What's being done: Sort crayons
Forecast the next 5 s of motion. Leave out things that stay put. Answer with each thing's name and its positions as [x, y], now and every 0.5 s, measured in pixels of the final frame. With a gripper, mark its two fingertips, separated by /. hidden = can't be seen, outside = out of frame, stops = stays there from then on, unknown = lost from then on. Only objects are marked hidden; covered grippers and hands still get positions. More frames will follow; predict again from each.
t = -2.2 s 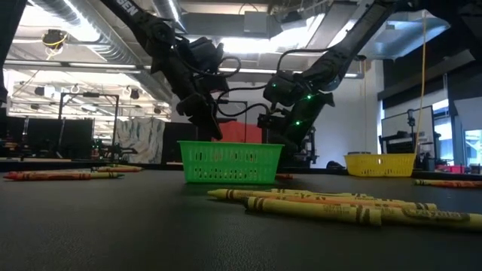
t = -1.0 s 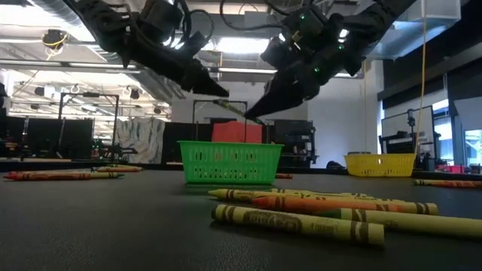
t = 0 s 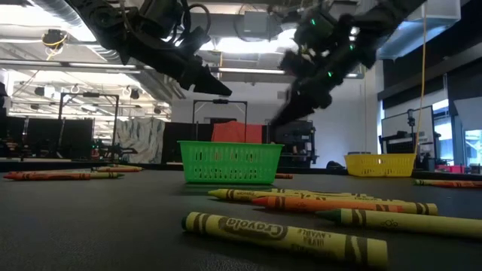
left gripper: [230, 96]/[232, 93] [231, 94]/[233, 91] [231, 94]/[233, 91] [231, 94]/[233, 91] [231, 94]/[233, 91] [231, 97]/[233, 94] [231, 108]/[234, 105] [212, 135]/[221, 132] [200, 159]/[214, 156] [200, 170]/[214, 167] [200, 172]/[210, 170]
right gripper: [269, 124]/[272, 127] [279, 154]/[282, 156] [272, 166]/[277, 169] [271, 172]/[275, 174] [278, 171]/[282, 173] [281, 149]/[284, 151] [262, 126]/[265, 128] [266, 131]/[269, 133] [270, 135]/[273, 138] stops

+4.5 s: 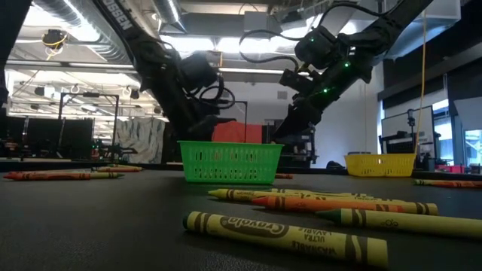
orange crayon: hidden hidden [202, 174] hidden hidden hidden hidden [73, 75] hidden hidden hidden
left gripper: [200, 170]/[214, 167] [200, 172]/[210, 170] [200, 174]/[206, 172] [198, 170]/[203, 169] [196, 163]/[200, 161] [184, 149]/[188, 148] [136, 114]/[140, 112] [67, 77]/[72, 75] outside outside outside
right gripper: [271, 136]/[274, 139] [271, 136]/[274, 139] [271, 136]/[274, 139] [271, 136]/[274, 139] [271, 137]/[274, 139] [270, 135]/[273, 138] [263, 126]/[268, 130] [258, 119]/[264, 124] [252, 112]/[258, 118] [246, 101]/[251, 109] [250, 109]/[254, 113]

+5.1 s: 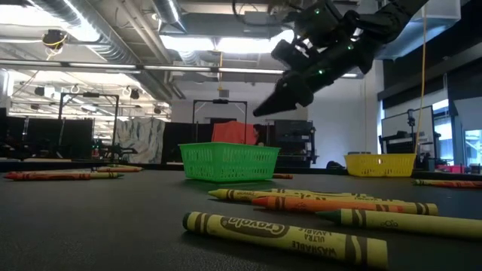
orange crayon: [278, 176] [278, 176] [278, 176] [278, 176] [278, 176] [278, 176] [278, 176] [278, 176] [278, 176] [284, 162] [279, 133]
left gripper: outside [138, 78]/[142, 73] [175, 143]/[178, 140] [187, 158]/[191, 154] [184, 163]/[187, 160] [175, 147]/[178, 144] [183, 99]/[185, 95] [187, 78]/[190, 74] stops
right gripper: [252, 112]/[255, 116] [276, 132]/[279, 135] [272, 142]/[275, 145] [270, 155]/[273, 158] [273, 165]/[276, 168] [281, 152]/[284, 155] [283, 162]/[288, 165] [283, 172]/[289, 175] [282, 176]/[288, 178] [288, 162]/[292, 165] [287, 134]/[290, 138]

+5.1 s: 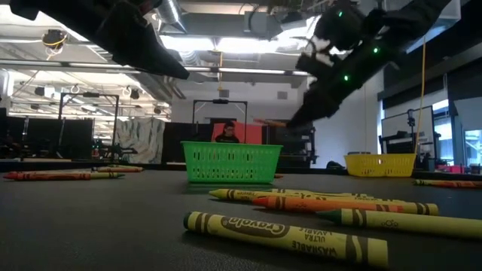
orange crayon: [274, 123] [311, 176] [357, 177] [377, 177] [377, 177] [377, 177] [377, 177] [336, 141] [297, 104] [264, 72] [242, 54]
left gripper: [187, 79]/[190, 75] [187, 78]/[190, 74] [187, 78]/[190, 74] [187, 78]/[190, 74] [187, 78]/[190, 74] [187, 78]/[190, 74] [187, 78]/[190, 74] [188, 78]/[191, 73] [192, 78]/[195, 74] [198, 79]/[201, 74] [186, 65]/[188, 57]
right gripper: [285, 125]/[288, 128] [264, 85]/[267, 89] [325, 147]/[328, 150] [360, 170]/[372, 166] [370, 171]/[380, 166] [374, 179]/[380, 176] [375, 179]/[378, 178] [335, 142]/[338, 143] [296, 104]/[299, 107] [262, 71]/[264, 74] [240, 54]/[242, 58]

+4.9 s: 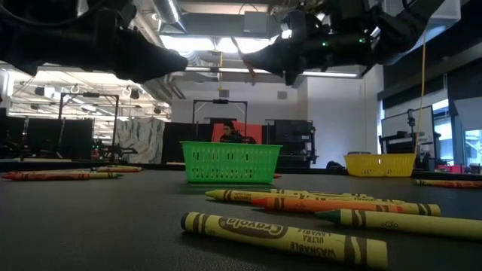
orange crayon: [243, 56] [236, 42] [225, 36] [208, 43] [190, 49] hidden hidden hidden hidden hidden hidden
left gripper: [185, 68]/[188, 60] [187, 54]/[188, 43] [188, 45]/[190, 34] [190, 43]/[191, 35] [192, 40]/[193, 36] outside outside outside [66, 34]/[95, 17] [158, 40]/[165, 28] [186, 43]/[188, 32]
right gripper: [242, 57]/[243, 61] [235, 44]/[237, 47] [226, 37]/[227, 42] [211, 43]/[211, 48] [197, 48]/[196, 54] [230, 52]/[231, 59] [258, 59]/[261, 65] [263, 66]/[266, 72] [265, 65]/[268, 69] [278, 121]/[283, 125] [272, 146]/[278, 150]

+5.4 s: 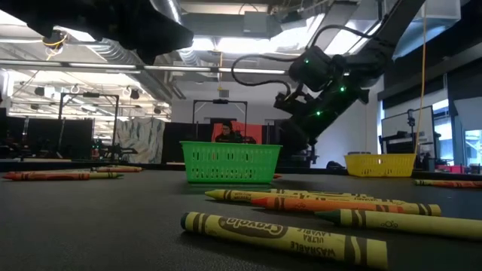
orange crayon: [267, 175] [267, 175] hidden [242, 94] [227, 34] [218, 16] [212, 11] [205, 11] hidden hidden hidden
left gripper: [191, 45]/[194, 34] [191, 45]/[194, 34] [191, 45]/[194, 34] [192, 48]/[195, 38] [203, 37]/[206, 28] [205, 24]/[207, 17] [204, 11]/[205, 6] [198, 2]/[199, 0] outside outside outside
right gripper: [264, 157]/[270, 161] [265, 172]/[270, 174] [270, 157]/[273, 160] [254, 111]/[257, 114] [233, 43]/[235, 47] [223, 25]/[226, 30] [217, 19]/[219, 26] [228, 11]/[229, 19] [250, 12]/[251, 19] [257, 11]/[259, 18] [255, 4]/[257, 11]

